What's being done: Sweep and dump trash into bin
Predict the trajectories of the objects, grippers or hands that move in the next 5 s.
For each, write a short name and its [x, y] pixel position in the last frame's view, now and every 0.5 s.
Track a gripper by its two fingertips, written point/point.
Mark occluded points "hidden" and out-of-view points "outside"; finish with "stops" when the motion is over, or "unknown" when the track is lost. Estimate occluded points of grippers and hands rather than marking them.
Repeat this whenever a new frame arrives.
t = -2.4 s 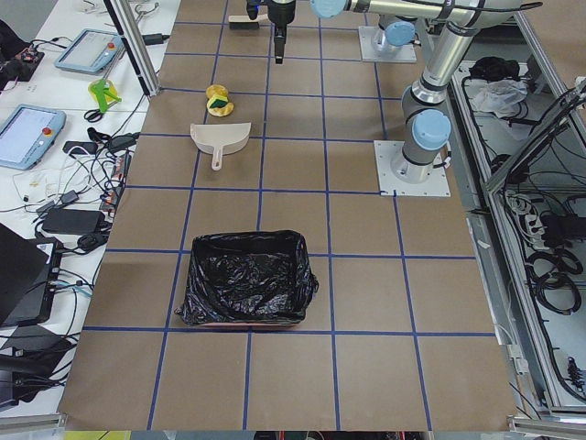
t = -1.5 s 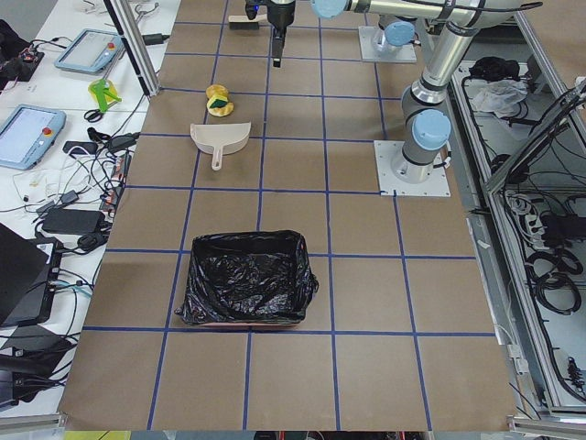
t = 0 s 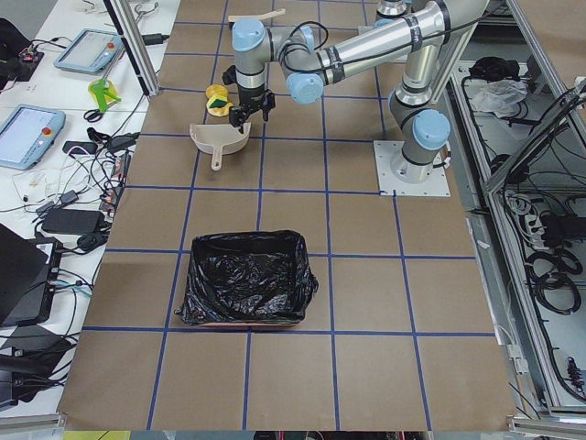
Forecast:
beige hand brush with black bristles: [250, 20] [250, 20] [250, 20] [250, 20] [248, 18] [245, 15] [243, 13] [239, 26] [236, 40] [234, 53] [234, 65]
robot's left gripper: [242, 133]/[264, 122] [226, 142]/[252, 139] [211, 145]/[237, 145] [207, 148]/[232, 147] [205, 148]/[230, 148] [206, 154]/[231, 153] [207, 158]/[232, 156] [211, 159]/[233, 158] [215, 160]/[230, 159] stops
robot's right gripper: outside [269, 6]/outside [271, 18]/[269, 8] [274, 22]/[273, 12] [274, 22]/[273, 15] [272, 19]/[272, 16] [266, 15]/[265, 12] [259, 25]/[259, 22] [258, 41]/[258, 37] [257, 58]/[258, 55] [260, 72]/[261, 68]

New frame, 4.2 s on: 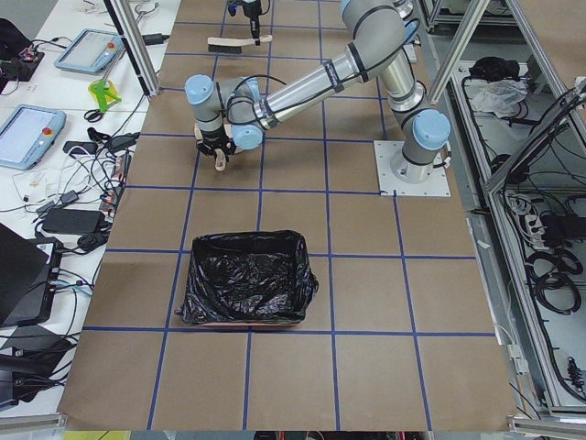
beige hand brush with black bristles: [234, 44] [234, 57] [234, 69] [235, 80] [236, 86] hidden hidden hidden hidden hidden hidden
robot's right gripper: [258, 46]/[258, 43] [258, 63]/[258, 60] [261, 74]/[261, 71] [258, 85]/[259, 81] [258, 95]/[259, 91] [258, 111]/[259, 107] [263, 122]/[265, 118] [267, 126]/[268, 123] [269, 110]/[271, 106] [253, 103]/[255, 100] [242, 109]/[243, 105]

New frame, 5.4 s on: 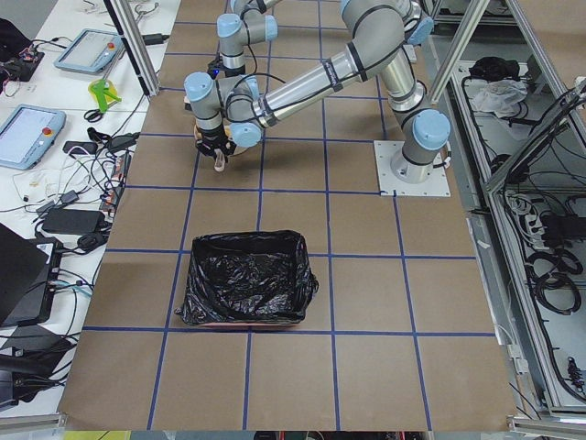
beige dustpan: [223, 140] [223, 140] [223, 140] [222, 140] [219, 144] [212, 154] [205, 164] [208, 185] [228, 225] [249, 265] [263, 296]
yellow-orange toy potato: hidden [205, 133] [204, 133] [204, 133] [199, 137] [190, 148] [180, 159] [181, 179] [200, 217] [219, 255] [232, 281]
robot's left gripper: [218, 162]/[227, 161] [218, 162]/[227, 161] [218, 162]/[227, 161] [217, 162]/[226, 161] [215, 163]/[224, 162] [214, 178]/[224, 176] [210, 189]/[220, 186] [212, 217]/[223, 213] [239, 265]/[251, 262] [255, 315]/[270, 313] [261, 345]/[276, 343]
robot's right gripper: [240, 112]/[241, 109] [242, 115]/[243, 112] [251, 123]/[252, 119] [251, 117]/[253, 114] [250, 86]/[252, 83] [262, 44]/[264, 41] [268, 18]/[269, 15] [272, 9]/[272, 6] [271, 16]/[272, 13] [268, 23]/[268, 20] [267, 23]/[267, 19]

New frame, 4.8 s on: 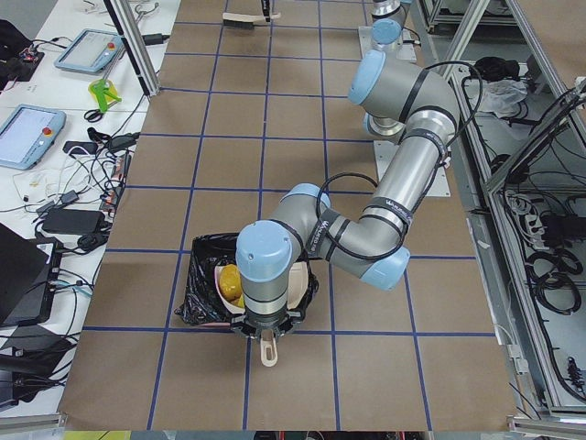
beige dustpan: [263, 292] [264, 304] [266, 302] [267, 298] [260, 275] [240, 223] [220, 171] [216, 148] [223, 143] [229, 137] [230, 139]
yellow-orange toy potato: [232, 281] hidden hidden hidden [260, 258] stops
green and yellow sponge piece: [245, 301] hidden hidden hidden hidden hidden [227, 262] stops
robot's left gripper: [260, 339]/[275, 338] [251, 344]/[267, 344] [234, 331]/[249, 333] [231, 325]/[245, 327] [225, 316]/[240, 318] [215, 273]/[229, 277] [183, 191]/[195, 194] [192, 160]/[202, 162] [206, 159]/[215, 160] [213, 155]/[221, 156] [216, 159]/[224, 160]
robot's right gripper: [267, 24]/[268, 21] [265, 21]/[265, 10] [267, 2]/outside outside outside outside outside stops

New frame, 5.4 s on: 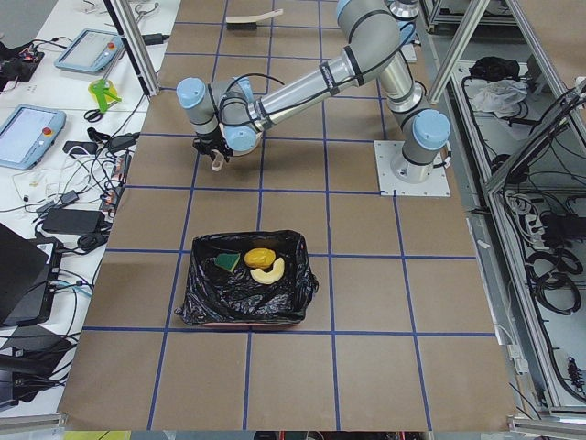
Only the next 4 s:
robot's left gripper: [215, 160]/[227, 161] [206, 145]/[231, 144] [219, 109]/[246, 105] [244, 81]/[269, 70] [268, 73]/[285, 57] [274, 73]/[281, 54] [273, 68]/[278, 50] stops

